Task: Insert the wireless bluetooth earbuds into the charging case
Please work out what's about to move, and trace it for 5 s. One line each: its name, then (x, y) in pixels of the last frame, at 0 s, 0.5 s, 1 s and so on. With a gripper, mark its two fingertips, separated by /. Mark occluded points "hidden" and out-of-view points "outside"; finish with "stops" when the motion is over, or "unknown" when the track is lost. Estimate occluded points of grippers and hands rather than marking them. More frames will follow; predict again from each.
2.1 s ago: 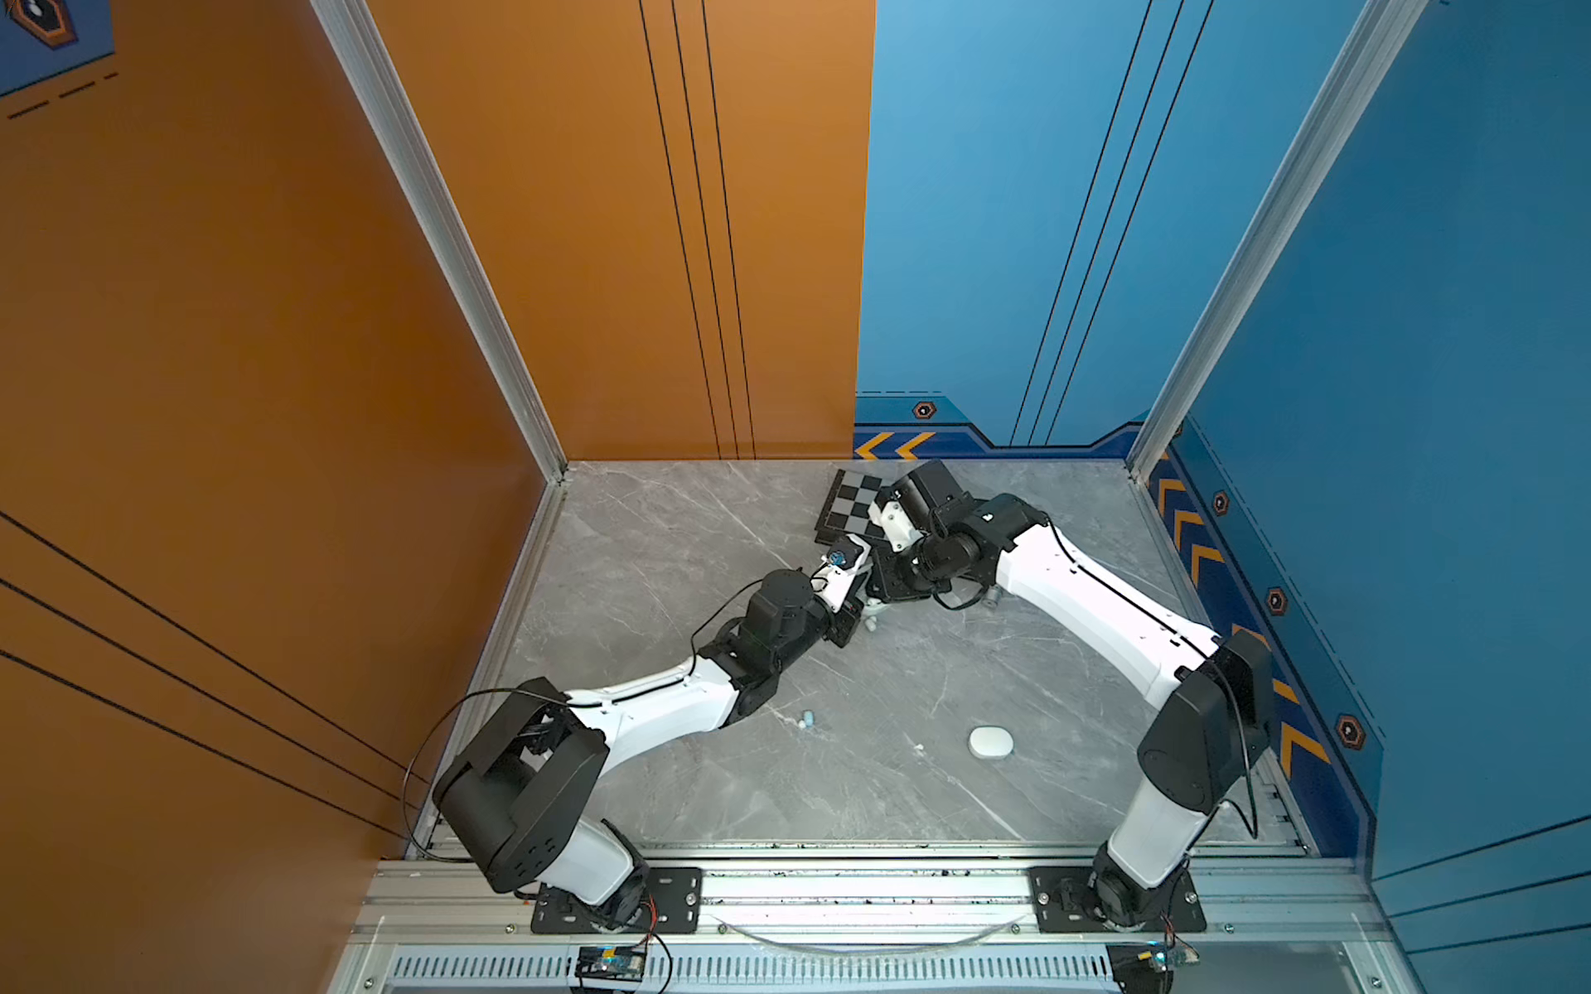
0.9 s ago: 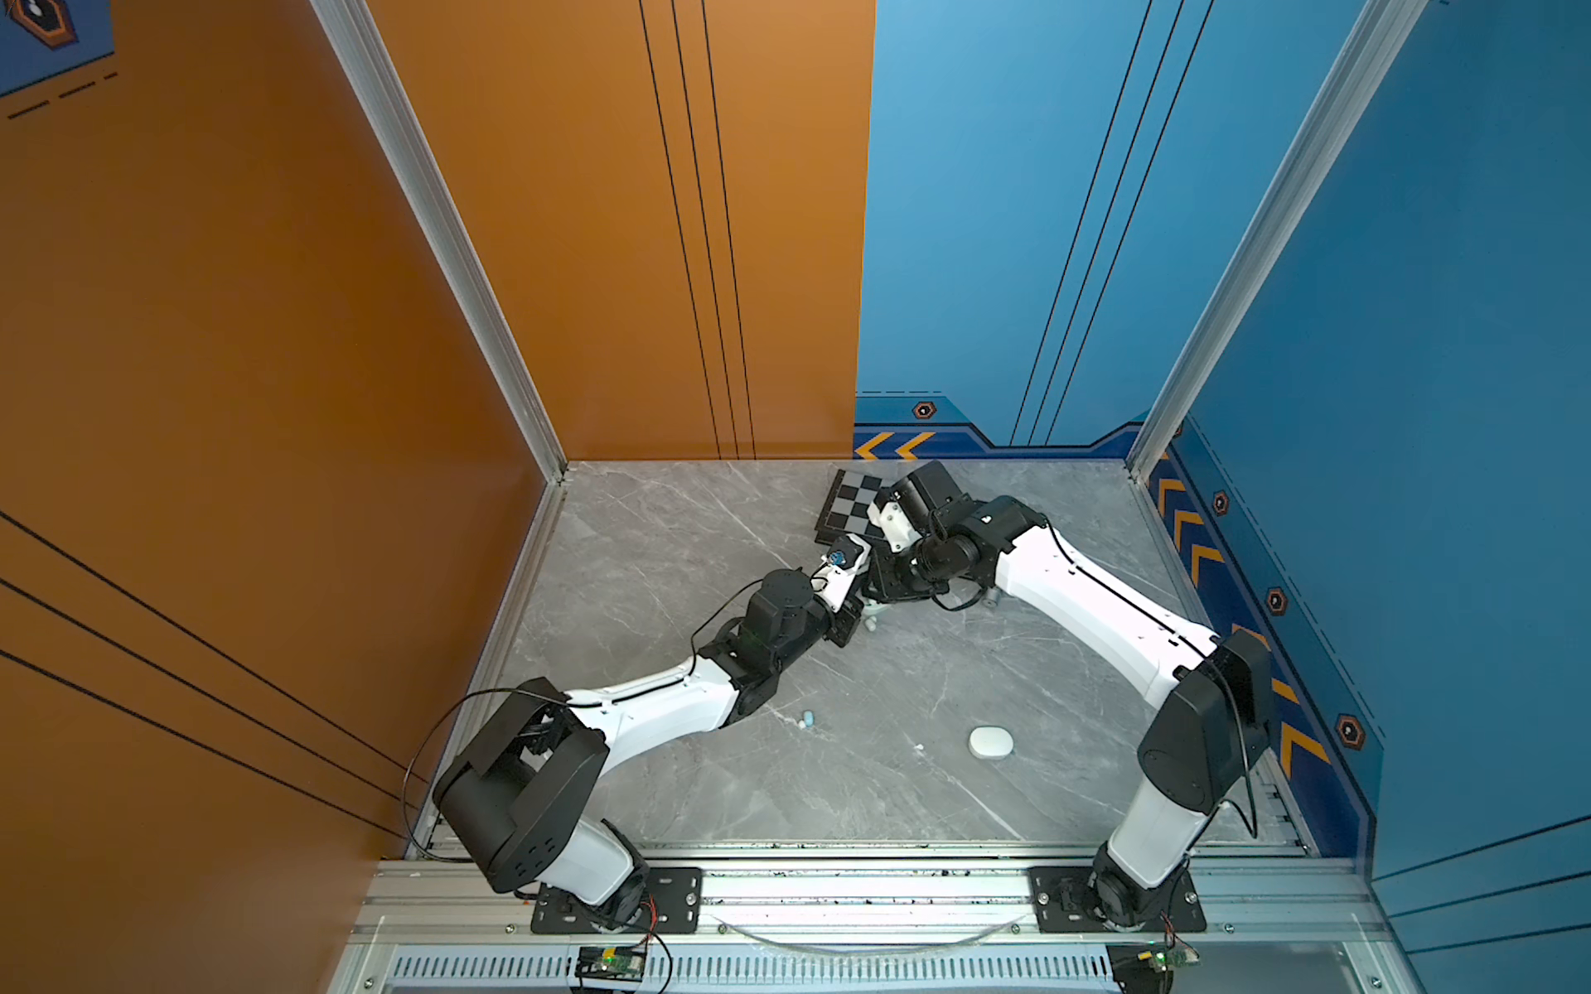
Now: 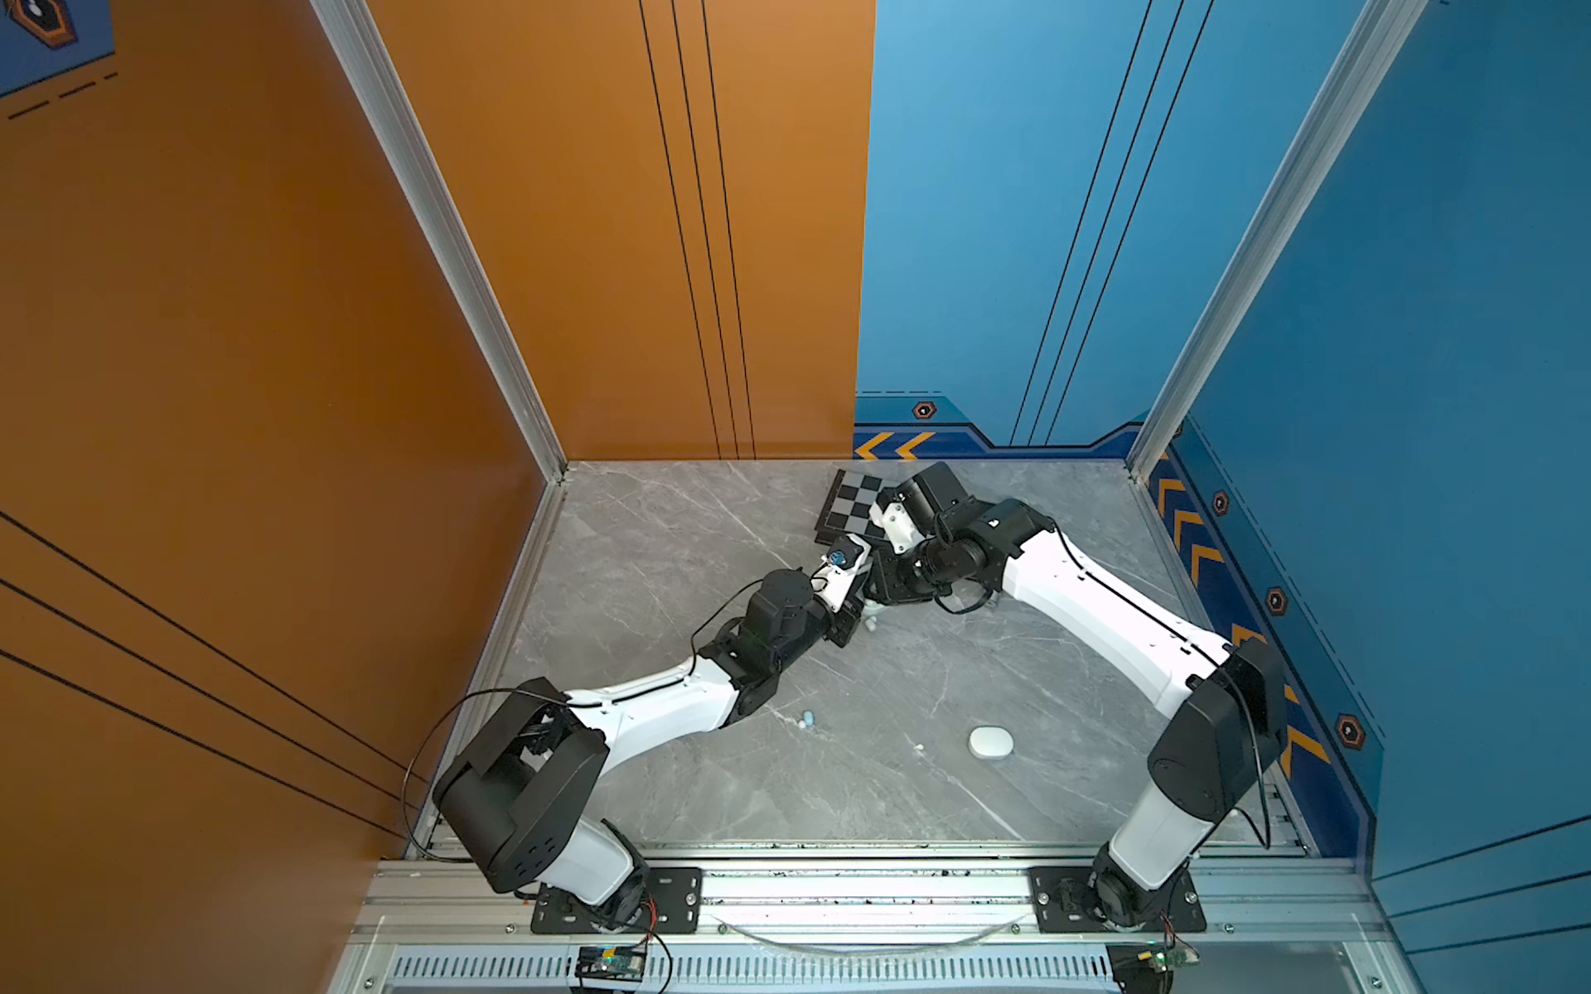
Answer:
mint green charging case: (870, 594) (870, 594) (869, 591) (868, 587) (836, 599) (815, 612) stops
mint green earbud: (870, 624) (870, 624) (870, 624) (870, 624) (870, 624) hidden hidden hidden hidden hidden (907, 606)
robot's left gripper: (861, 571)/(865, 575) (861, 571)/(865, 575) (860, 571)/(865, 574) (857, 568)/(862, 571) (813, 576)/(818, 579) (793, 596)/(797, 599) stops
robot's right gripper: (865, 593)/(877, 592) (862, 598)/(870, 597) (863, 598)/(875, 597) (875, 576)/(887, 575) (918, 565)/(930, 568) (858, 636)/(878, 633) (868, 627)/(884, 624) (888, 620)/(904, 617) (901, 623)/(919, 619) (912, 621)/(929, 618) (930, 608)/(948, 611)

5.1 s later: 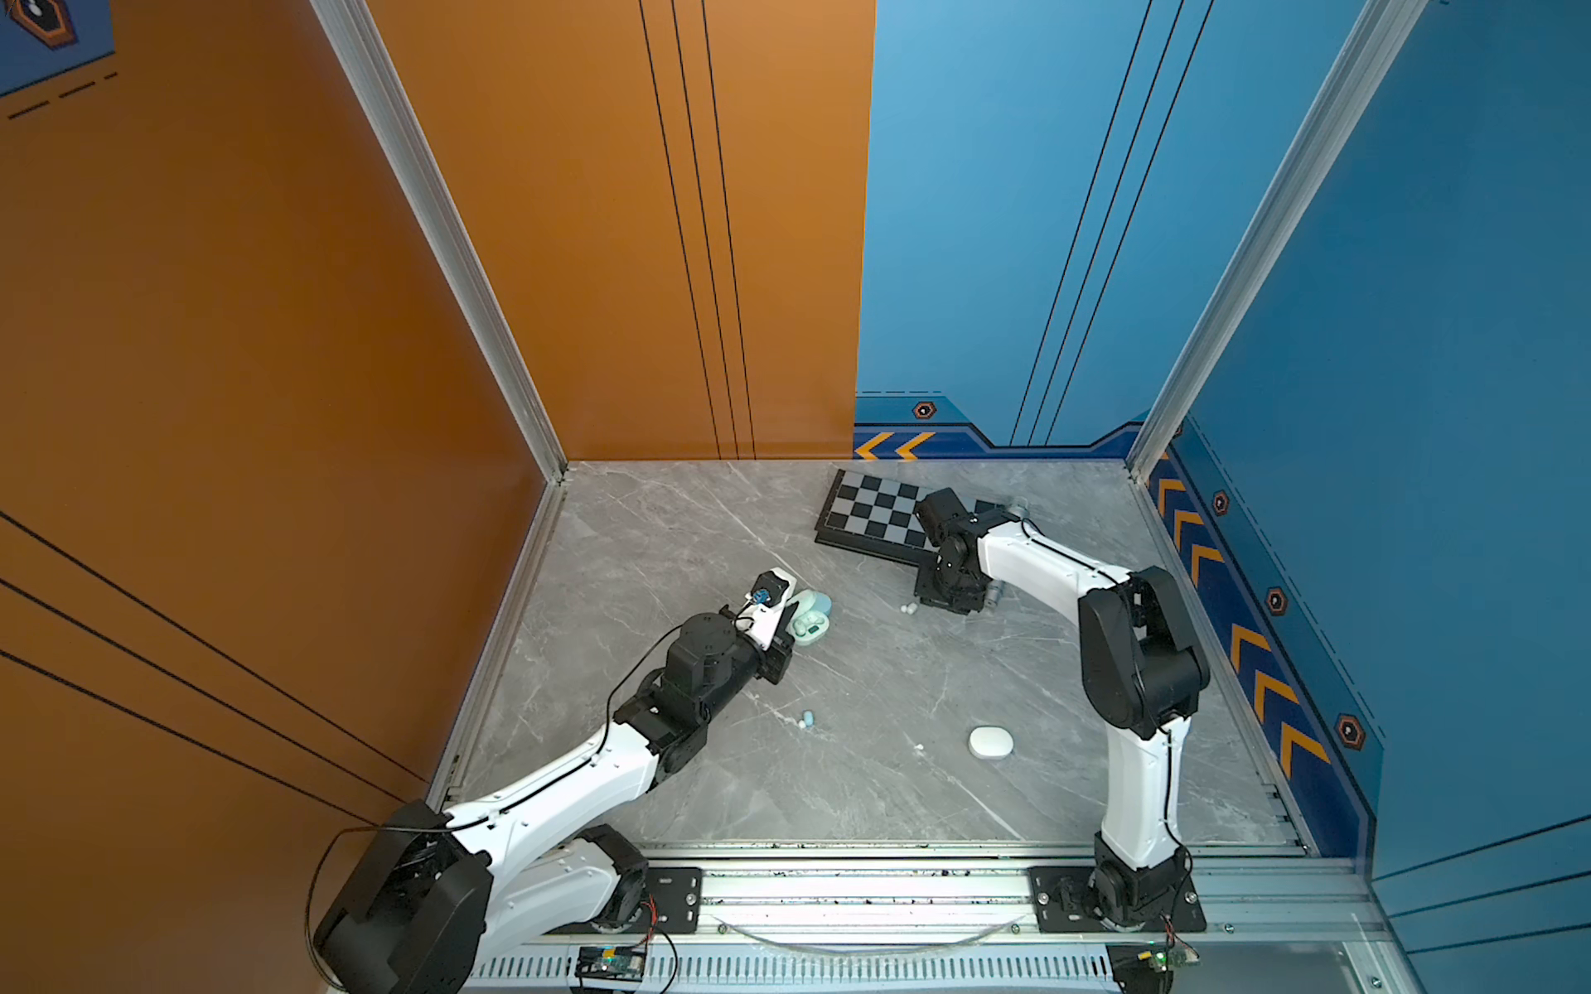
mint green charging case: (810, 616) (810, 616) (810, 616) (810, 617) (816, 619) (844, 617) (860, 613) stops
robot's left gripper: (790, 601)/(794, 604) (790, 601)/(794, 604) (789, 600)/(794, 603) (788, 600)/(793, 603) (794, 603)/(798, 607) (833, 596)/(837, 600) (854, 593)/(857, 597) stops
robot's right gripper: (929, 601)/(947, 606) (915, 594)/(930, 603) (912, 606)/(923, 613) (910, 607)/(917, 611) (913, 606)/(919, 608) (904, 596)/(911, 597) (882, 609)/(889, 609) stops

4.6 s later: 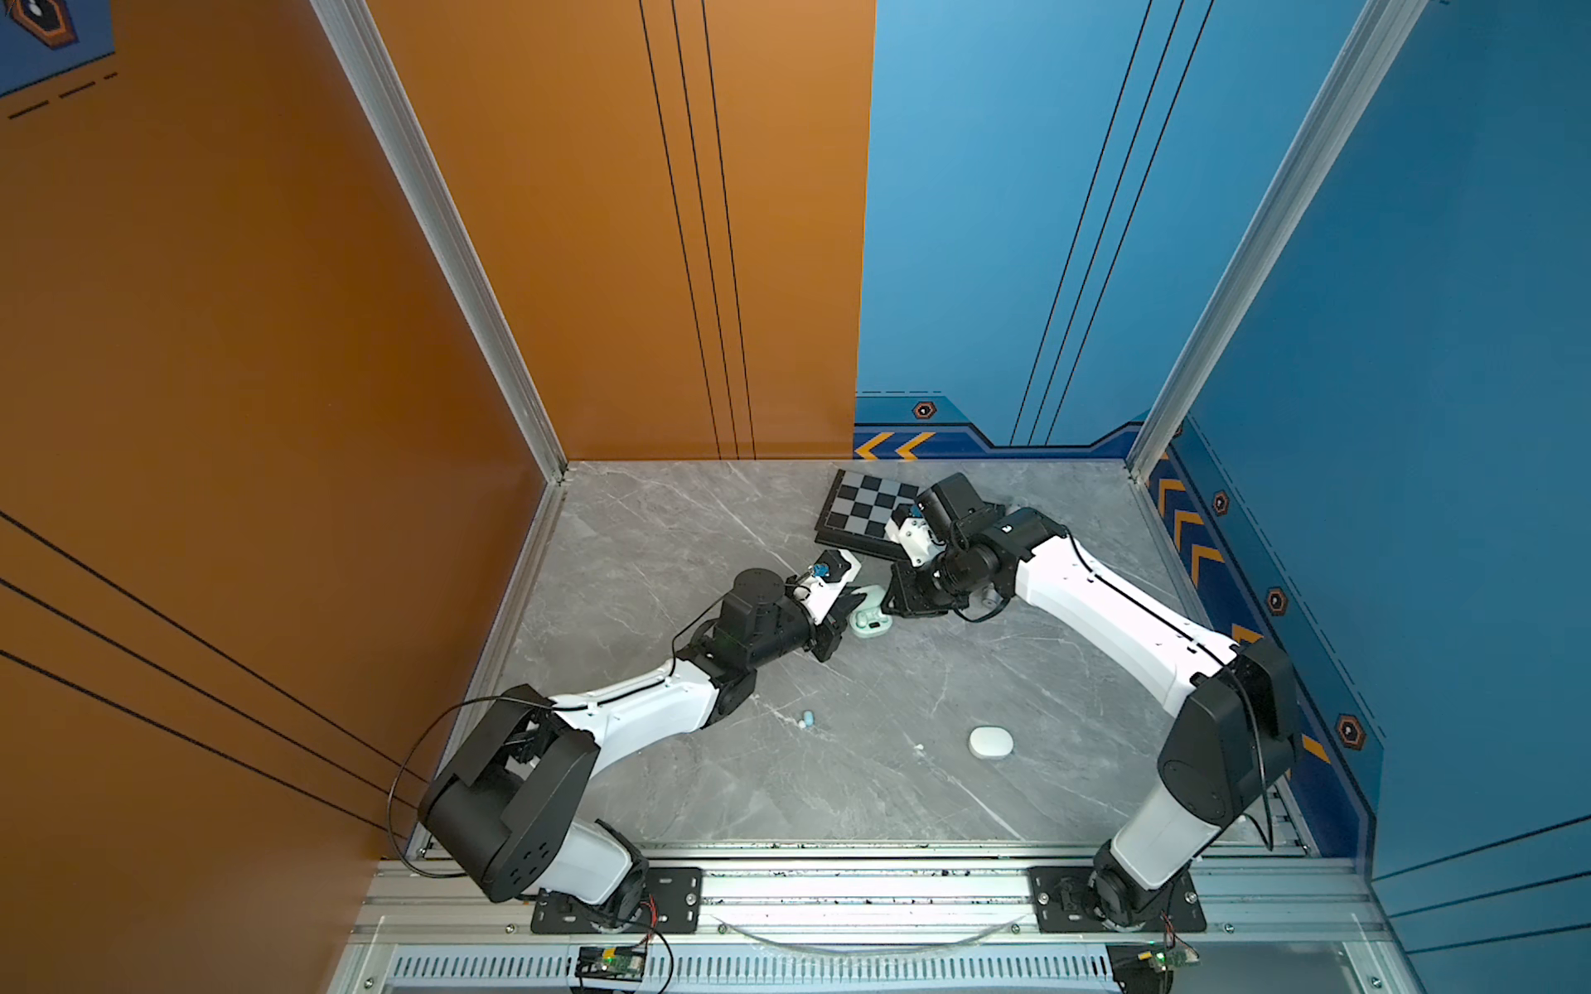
mint green charging case: (870, 614) (870, 614) (870, 613) (871, 610) (873, 609) (890, 635) (913, 676) (917, 689) stops
mint green earbud: (883, 611) (880, 611) (880, 611) (878, 612) (876, 615) (894, 643) (917, 684) (921, 696) (920, 696) hidden hidden
robot's left gripper: (861, 592)/(864, 596) (861, 591)/(864, 595) (861, 591)/(864, 596) (862, 588)/(866, 592) (862, 586)/(866, 591) (877, 598)/(880, 602) (911, 665)/(913, 670) (913, 666)/(916, 671) (884, 629)/(900, 649) (785, 565)/(826, 597) (707, 579)/(766, 594)
robot's right gripper: (884, 609)/(891, 609) (883, 611)/(891, 610) (883, 611)/(891, 610) (881, 612)/(892, 610) (879, 610)/(895, 607) (936, 559)/(952, 563) (1010, 609)/(1025, 619) (1010, 614)/(1026, 625) (994, 616)/(1014, 625) (928, 628)/(955, 626) (875, 620)/(895, 607)

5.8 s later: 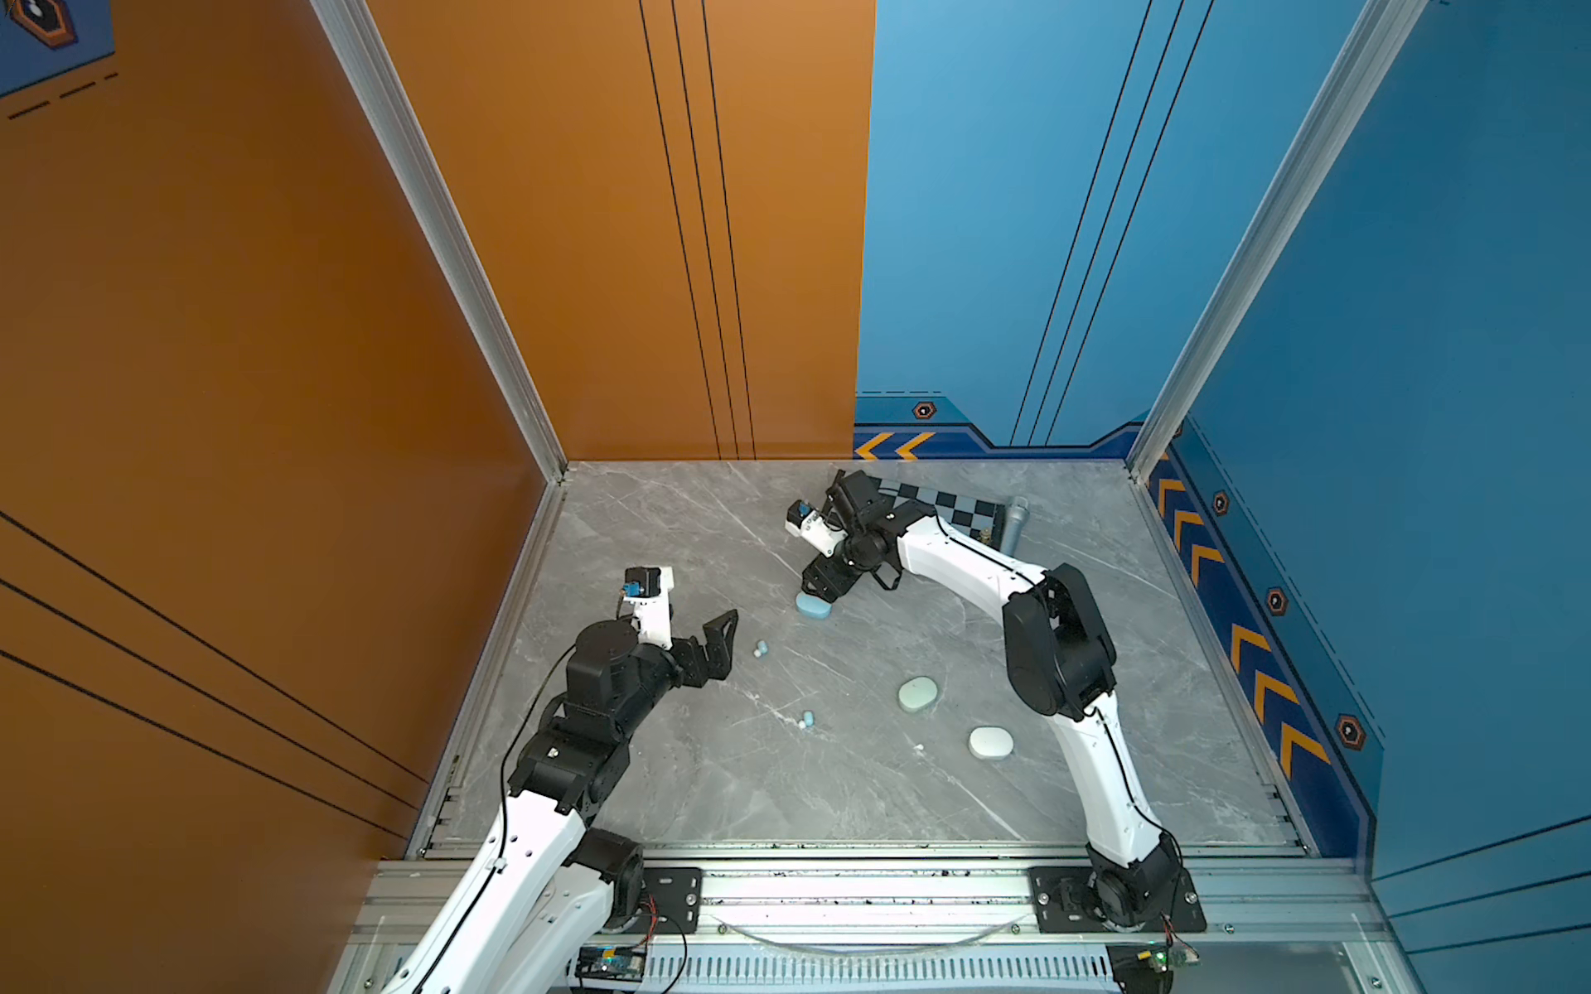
light blue charging case: (813, 604) hidden hidden hidden (838, 564) (835, 514) (835, 512) (835, 514) (837, 514) (840, 542) (843, 582)
robot's left gripper: (673, 609)/(734, 614) (675, 611)/(735, 616) (673, 611)/(733, 615) (674, 610)/(732, 612) (689, 590)/(744, 592) (756, 561)/(803, 571) (806, 513)/(845, 524) (825, 509)/(854, 517) (836, 508)/(849, 511) (834, 537)/(846, 545) (837, 594)/(843, 601)
robot's right gripper: (805, 588)/(828, 563) (790, 612)/(809, 586) (800, 604)/(815, 586) (798, 601)/(813, 587) (822, 549)/(843, 551) (826, 496)/(845, 506) (827, 495)/(844, 507) (826, 498)/(843, 510) (834, 491)/(849, 504) (901, 510)/(944, 502) (933, 633)/(957, 576)

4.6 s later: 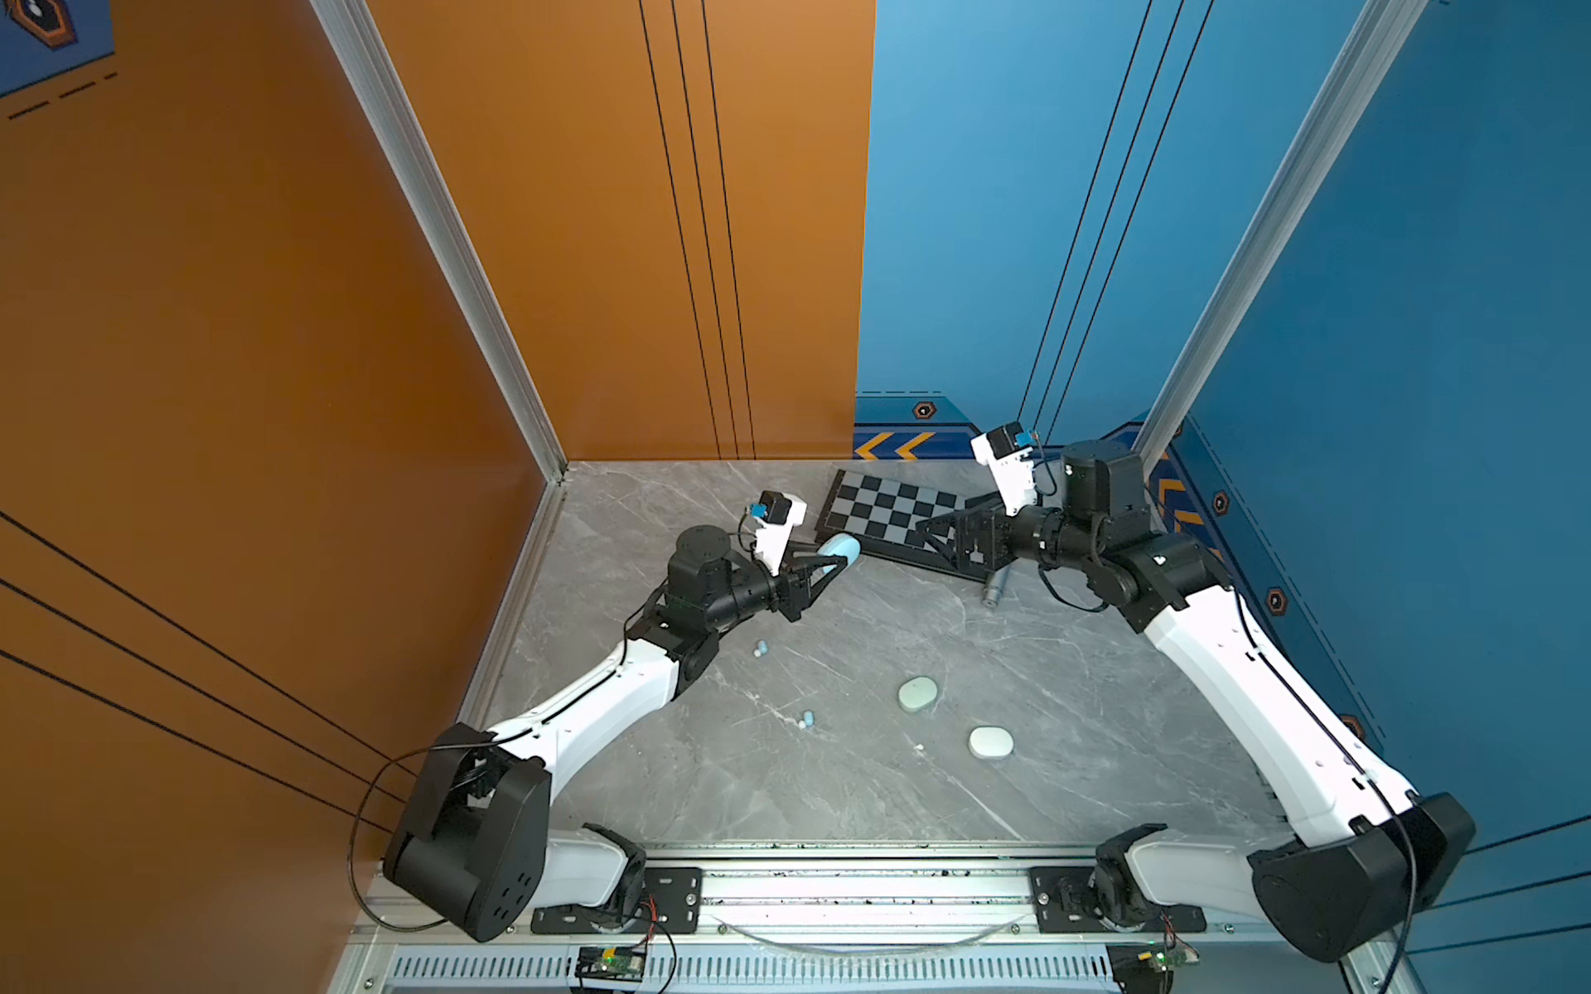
light blue charging case: (840, 549) (844, 590) (847, 631) (846, 641) (846, 644) (851, 637) (862, 611) (856, 624) stops
robot's left gripper: (834, 552)/(845, 561) (839, 604)/(844, 609) (841, 642)/(844, 639) (844, 646)/(847, 643) (843, 649)/(846, 647) (819, 628)/(834, 647) (825, 609)/(842, 654) (841, 609)/(852, 655) (848, 622)/(855, 657) stops
robot's right gripper: (919, 527)/(965, 506) (927, 658)/(943, 598) (878, 649)/(881, 599) (853, 655)/(852, 615) (852, 658)/(850, 627) (858, 651)/(859, 622) (870, 632)/(873, 605) (865, 643)/(867, 617) stops

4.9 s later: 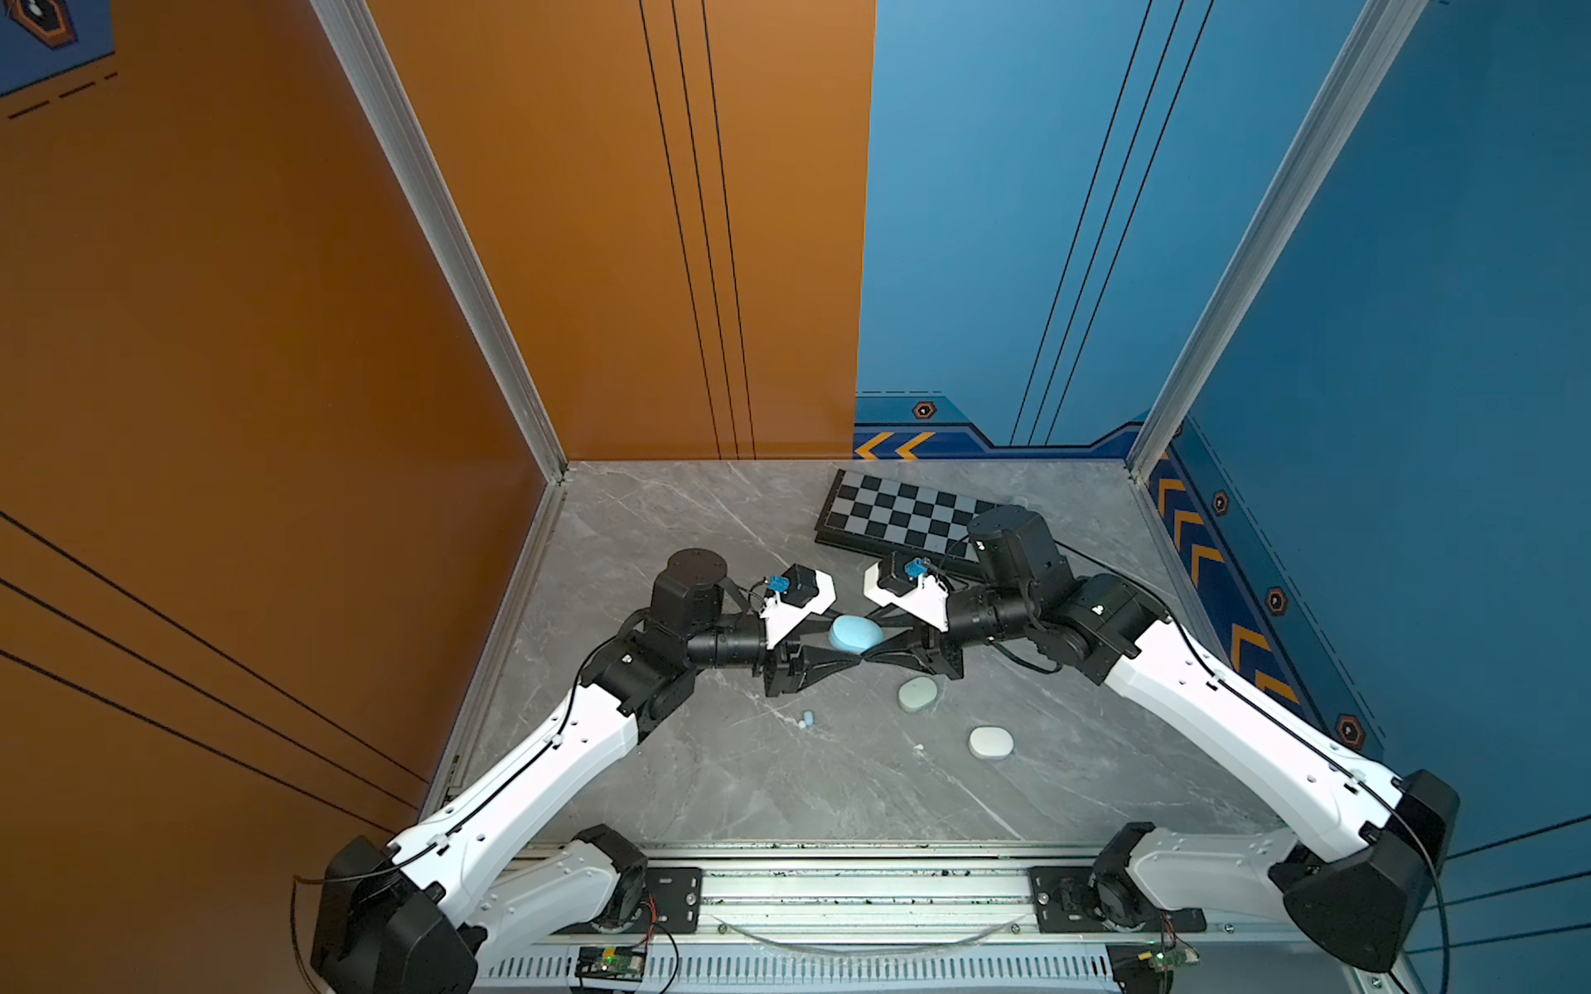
robot's left gripper: (852, 624)/(859, 660) (854, 624)/(861, 654) (857, 616)/(863, 645) (856, 609)/(863, 638) (857, 609)/(864, 639) (856, 612)/(863, 641) (860, 614)/(866, 642) (867, 609)/(873, 638) (855, 592)/(870, 638) (851, 581)/(859, 610) (862, 602)/(863, 609)
robot's right gripper: (864, 653)/(866, 626) (866, 653)/(868, 626) (869, 642)/(873, 618) (870, 635)/(874, 612) (874, 626)/(881, 594) (879, 600)/(891, 568) (881, 600)/(889, 579) (886, 598)/(888, 593) (895, 593)/(897, 589) (887, 606)/(889, 601) (880, 611)/(881, 606)

